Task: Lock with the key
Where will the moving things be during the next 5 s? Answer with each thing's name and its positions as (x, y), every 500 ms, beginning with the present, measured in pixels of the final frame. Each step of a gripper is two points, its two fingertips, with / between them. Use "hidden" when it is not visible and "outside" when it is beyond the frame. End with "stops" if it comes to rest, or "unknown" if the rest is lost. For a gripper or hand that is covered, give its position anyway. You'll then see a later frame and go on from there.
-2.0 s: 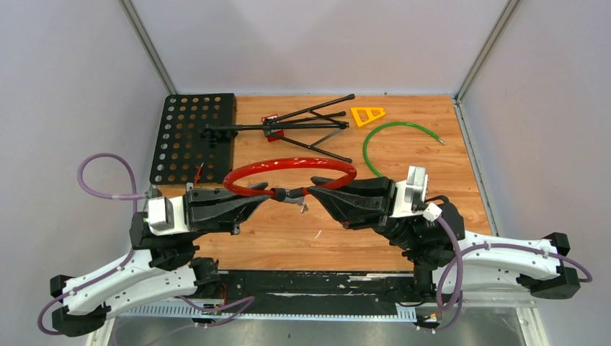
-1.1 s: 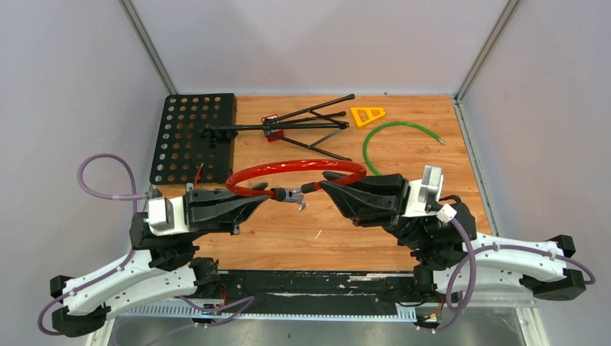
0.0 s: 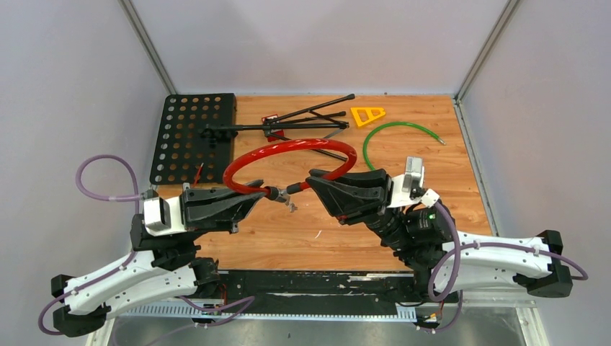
red cable lock: (289, 168) (295, 160) (290, 157) (283, 155) (281, 158) (294, 154) (274, 160) (264, 165) (262, 168) (273, 166) (287, 161)
small silver keys: (290, 205) (278, 205) (278, 209) (272, 215) (284, 208) (289, 206) (297, 210) (300, 215) (317, 209) (320, 202) (313, 195)
robot's left gripper: (266, 188)/(266, 188) (269, 186)/(269, 186) (263, 185)/(263, 185) (262, 187)/(262, 187) (270, 185)/(270, 185) (278, 186)/(278, 186) (299, 194)/(299, 194) (304, 199)/(304, 199) (304, 198)/(306, 203) (303, 198)/(303, 198) (283, 186)/(283, 186)
robot's right gripper: (304, 177)/(306, 173) (303, 174)/(305, 171) (297, 175)/(298, 172) (289, 176)/(290, 172) (273, 189)/(275, 185) (315, 157)/(318, 153) (302, 147)/(306, 142) (294, 144)/(297, 139) (287, 148)/(291, 143) (292, 153)/(296, 148) (319, 155)/(323, 151)

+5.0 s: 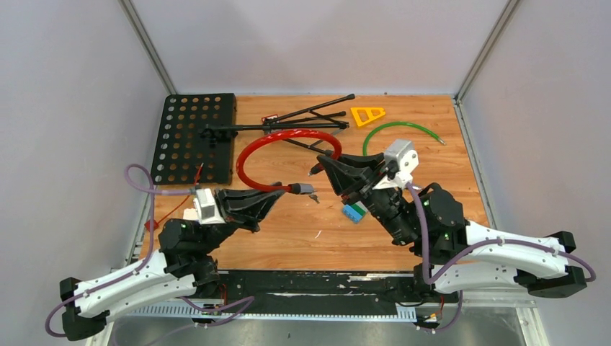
red cable lock: (288, 162) (271, 156) (259, 161) (255, 162) (253, 162) (253, 162) (253, 162) (254, 162) (258, 162) (264, 165) (271, 175)
small silver keys: (313, 196) (301, 183) hidden hidden hidden hidden hidden hidden hidden hidden (305, 196)
robot's left gripper: (284, 187)/(284, 187) (265, 170)/(265, 170) (260, 166)/(260, 166) (259, 165)/(259, 165) (260, 165)/(260, 165) (260, 165)/(260, 165) (260, 166)/(260, 166) (261, 167)/(261, 167) (266, 169)/(266, 169) (268, 173)/(268, 173) (263, 194)/(263, 194)
robot's right gripper: (319, 155)/(323, 152) (307, 159)/(311, 156) (290, 171)/(293, 167) (287, 170)/(290, 166) (287, 170)/(291, 166) (288, 169)/(291, 165) (285, 171)/(289, 166) (287, 169)/(290, 164) (292, 161)/(296, 157) (295, 161)/(299, 157) (310, 163)/(314, 159)

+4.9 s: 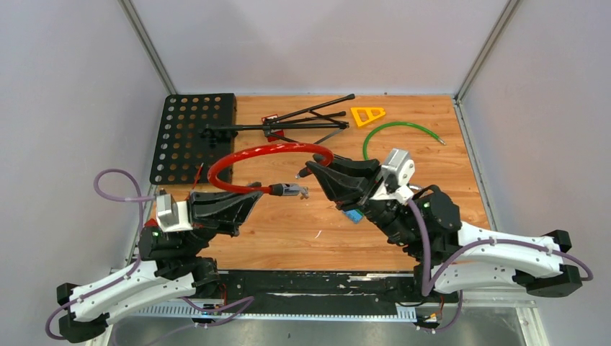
red cable lock: (270, 169) (274, 197) (268, 206) (269, 196) (274, 177) (280, 165) (284, 163) (290, 180) (287, 183) (277, 173) (274, 174)
small silver keys: (305, 193) (306, 208) (306, 216) (303, 213) (294, 208) (292, 204) (288, 206) stops
robot's left gripper: (263, 188)/(263, 188) (263, 214)/(263, 214) (264, 218)/(264, 218) (263, 211)/(263, 211) (261, 201)/(261, 201) (262, 197)/(262, 197) (262, 196)/(262, 196) (261, 196)/(261, 196) (258, 191)/(258, 191) (253, 186)/(253, 186) (250, 187)/(250, 187)
robot's right gripper: (308, 161)/(311, 157) (307, 184)/(309, 178) (298, 195)/(299, 189) (297, 187)/(299, 182) (296, 176)/(298, 172) (301, 170)/(303, 169) (294, 173)/(297, 172) (287, 178)/(296, 173) (297, 188)/(310, 172) (293, 209)/(303, 189) (295, 202)/(298, 180)

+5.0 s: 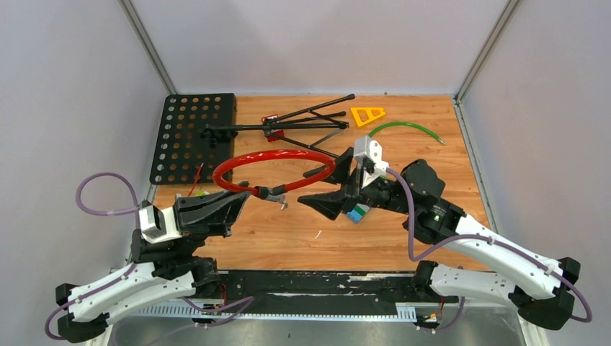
red cable lock: (274, 174) (278, 178) (278, 180) (278, 182) (278, 182) (275, 167) (275, 158) (283, 152) (288, 151) stops
small silver keys: (284, 205) (286, 207) (287, 207) (287, 207) (286, 204) (284, 197) (284, 190) stops
robot's left gripper: (251, 187)/(251, 187) (255, 191)/(255, 191) (256, 191)/(256, 191) (255, 191)/(255, 191) (255, 190)/(255, 190) (253, 179)/(253, 179) (255, 170)/(255, 170) (259, 168)/(259, 168) (264, 166)/(264, 166) (267, 167)/(267, 167) (269, 167)/(269, 167)
robot's right gripper: (297, 198)/(302, 176) (289, 216)/(288, 195) (286, 211)/(285, 195) (284, 208)/(283, 197) (283, 202)/(282, 198) (282, 193)/(282, 190) (284, 184)/(285, 182) (284, 185)/(285, 182) (285, 184)/(287, 181) stops

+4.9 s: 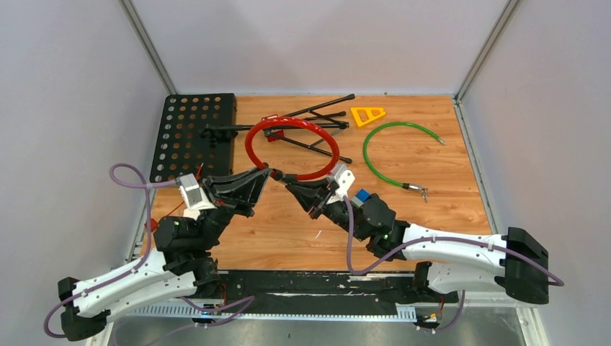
red cable lock: (292, 149) (296, 150) (261, 140) (263, 140) (267, 142) (271, 142) (274, 146) (274, 145) (270, 147) stops
small silver keys: (287, 186) (291, 188) (285, 197) (284, 194) (287, 195) (293, 193) (302, 190) (307, 186) (310, 188) (308, 191) (305, 193)
robot's left gripper: (269, 167)/(269, 167) (270, 170)/(270, 170) (246, 169)/(246, 169) (249, 170)/(249, 170) (251, 173)/(251, 173) (259, 175)/(259, 175) (264, 176)/(266, 178) (264, 165)/(271, 182) (274, 168)/(281, 182) (280, 174)/(281, 177) (276, 175)/(278, 177)
robot's right gripper: (288, 183)/(290, 181) (292, 185)/(295, 183) (294, 195)/(309, 177) (299, 182)/(316, 153) (289, 159)/(300, 144) (300, 148)/(302, 145) (304, 149)/(307, 146) (303, 147)/(306, 144) (301, 150)/(304, 147) (302, 150)/(305, 147) (298, 168)/(311, 148)

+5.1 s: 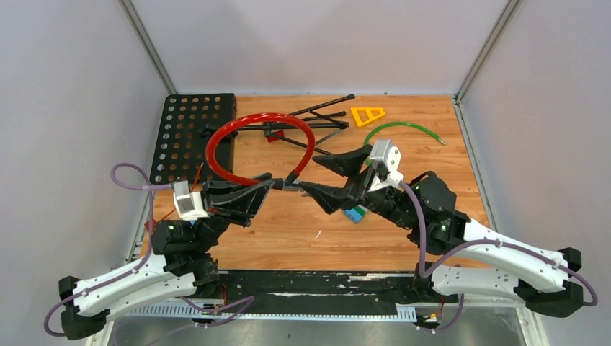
red cable lock: (261, 151) (246, 171) (252, 172) (251, 167) (252, 169) (263, 171) (222, 143) (253, 127) (269, 163) (273, 190) (268, 193)
small silver keys: (305, 192) (299, 194) (300, 192) (300, 186) (300, 184) hidden (304, 199) hidden (311, 218) stops
robot's left gripper: (273, 176)/(274, 179) (266, 177)/(266, 180) (269, 178)/(270, 181) (269, 175)/(270, 178) (269, 172)/(270, 175) (271, 167)/(272, 169) (250, 162)/(251, 164) (260, 163)/(262, 164) (270, 188)/(272, 188) (261, 196)/(280, 196) (253, 199)/(277, 199)
robot's right gripper: (299, 181)/(312, 158) (302, 201)/(309, 177) (293, 192)/(295, 185) (296, 185)/(299, 176) (298, 180)/(299, 176) (301, 177)/(303, 174) (305, 198)/(307, 196) (317, 207)/(321, 204) (324, 201)/(342, 194) (344, 198)/(366, 194) (365, 170)/(386, 171)

